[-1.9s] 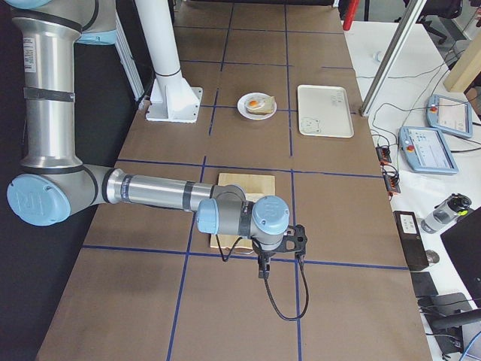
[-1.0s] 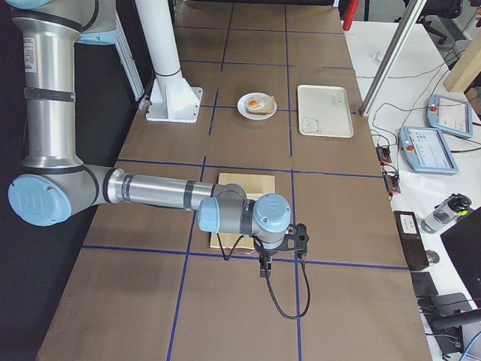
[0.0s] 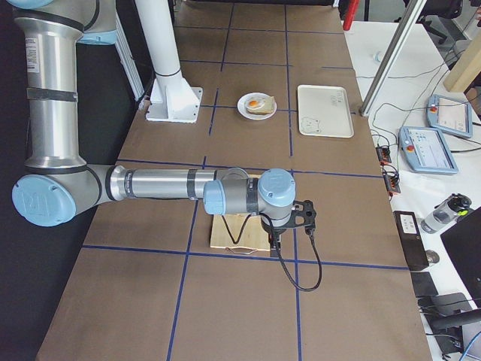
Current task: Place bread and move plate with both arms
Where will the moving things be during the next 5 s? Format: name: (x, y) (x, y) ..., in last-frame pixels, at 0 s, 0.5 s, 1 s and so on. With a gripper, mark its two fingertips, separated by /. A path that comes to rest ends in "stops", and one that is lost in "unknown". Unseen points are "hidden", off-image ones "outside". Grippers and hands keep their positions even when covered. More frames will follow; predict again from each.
bread slice: hidden hidden (251, 210) (251, 210) (251, 210) (251, 210) (251, 210) (251, 210) (251, 210) (252, 206) (261, 178)
robot's right gripper: (272, 222)/(272, 249) (266, 206)/(264, 231) (259, 201)/(256, 222) (253, 201)/(251, 222) (253, 204)/(251, 224) (253, 205)/(251, 224) (251, 207)/(250, 223) (250, 210)/(248, 223) (249, 214)/(248, 220) (249, 215)/(248, 216) (248, 203)/(248, 204)

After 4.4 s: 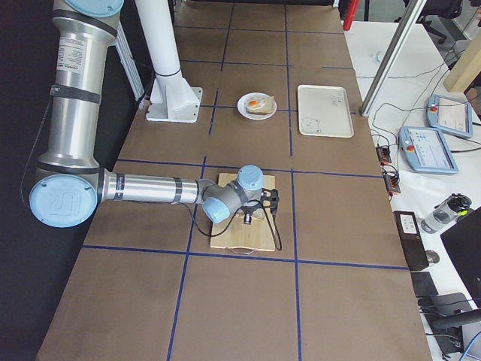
bread slice: (251, 210) (260, 182) (269, 154) (274, 125) (265, 96) (263, 97) (261, 99) stops
robot's left gripper: outside outside outside outside outside outside outside outside outside outside outside/(274, 3)
robot's right gripper: (249, 215)/(248, 217) (248, 205)/(248, 207) (255, 177)/(255, 178) (274, 124)/(274, 125) (261, 94)/(261, 95) (256, 97)/(256, 98) (255, 104)/(255, 104) (255, 106)/(255, 107) (258, 99)/(257, 108) (270, 96)/(267, 114) (283, 125)/(282, 143)

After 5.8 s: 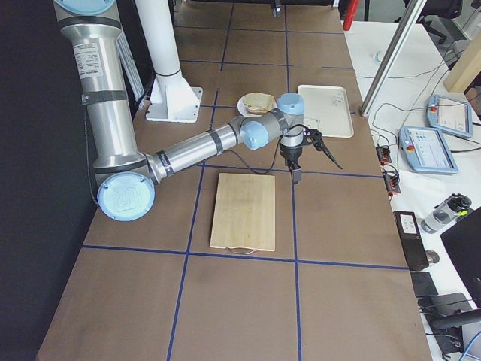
robot's left gripper: (276, 20)/(279, 20) (272, 41)/(277, 38) (267, 56)/(273, 48) (261, 71)/(266, 64) (258, 84)/(262, 80) (257, 90)/(260, 87) (254, 93)/(256, 91) (253, 96)/(255, 95) (252, 99)/(254, 98) (253, 101)/(254, 100) (257, 98)/(257, 98)
robot's right gripper: (288, 169)/(295, 186) (286, 174)/(293, 194) (283, 173)/(288, 194) stops

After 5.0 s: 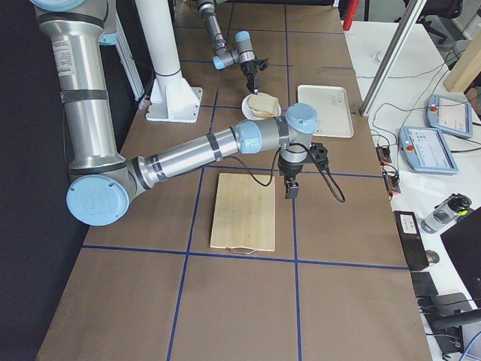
bread slice: (264, 103) (271, 101) (294, 100) (319, 100) (325, 101) stops
white plate with egg toast: (261, 108) (267, 106) (291, 105) (316, 105) (324, 106) stops
robot's left gripper: (256, 98)/(257, 98) (267, 94)/(267, 93) (297, 92)/(297, 92) (313, 95)/(314, 95) (308, 99)/(310, 99) (301, 86)/(311, 83) (296, 53)/(304, 54) (294, 23)/(297, 31) outside/(292, 7) outside outside
robot's right gripper: (282, 176)/(288, 197) (283, 177)/(288, 198) (283, 179)/(287, 201) (282, 180)/(287, 201) (282, 180)/(287, 202) (283, 183)/(287, 205) (284, 186)/(288, 208) (288, 208)/(292, 232) (278, 221)/(281, 248) (262, 224)/(263, 250) (258, 225)/(257, 251)

